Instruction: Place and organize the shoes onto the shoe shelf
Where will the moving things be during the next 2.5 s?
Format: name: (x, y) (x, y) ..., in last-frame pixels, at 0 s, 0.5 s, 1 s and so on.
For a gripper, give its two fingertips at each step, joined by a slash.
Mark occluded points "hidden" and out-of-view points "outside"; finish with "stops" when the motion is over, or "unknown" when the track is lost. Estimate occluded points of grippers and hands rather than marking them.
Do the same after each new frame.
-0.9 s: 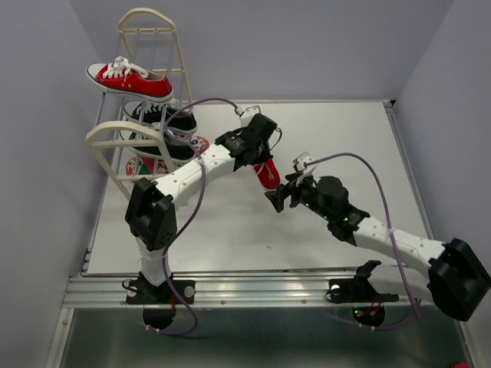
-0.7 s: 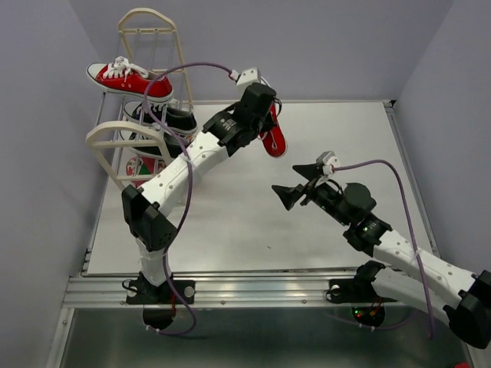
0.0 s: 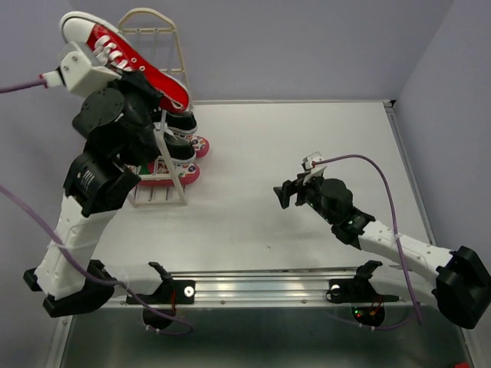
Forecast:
red sneaker with white laces: (125, 62) (84, 72) (112, 99) (113, 103) stops
robot's left gripper: (132, 73)/(134, 72) (97, 80)/(99, 78) (115, 93)/(116, 91) (110, 96)/(130, 68) (198, 106)/(229, 96) (230, 164)/(257, 163)
robot's right gripper: (274, 186)/(297, 174) (273, 188)/(296, 177) (273, 189)/(296, 178) (276, 185)/(300, 176) (323, 166)/(347, 176) (330, 171)/(354, 182)

